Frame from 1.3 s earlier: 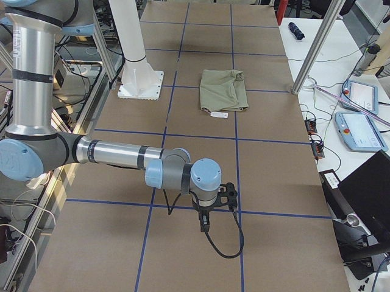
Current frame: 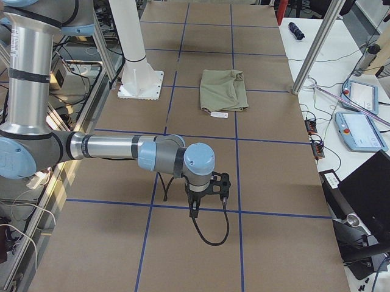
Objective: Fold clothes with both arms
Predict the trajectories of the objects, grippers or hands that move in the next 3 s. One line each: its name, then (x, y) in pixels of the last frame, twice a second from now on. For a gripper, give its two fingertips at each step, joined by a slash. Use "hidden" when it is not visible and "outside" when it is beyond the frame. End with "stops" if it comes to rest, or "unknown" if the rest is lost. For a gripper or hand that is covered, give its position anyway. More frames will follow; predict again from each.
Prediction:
robot's right gripper: (196, 189)/(194, 212) (197, 189)/(194, 211) (198, 189)/(196, 212) (204, 191)/(202, 213) (205, 182)/(203, 204) stops

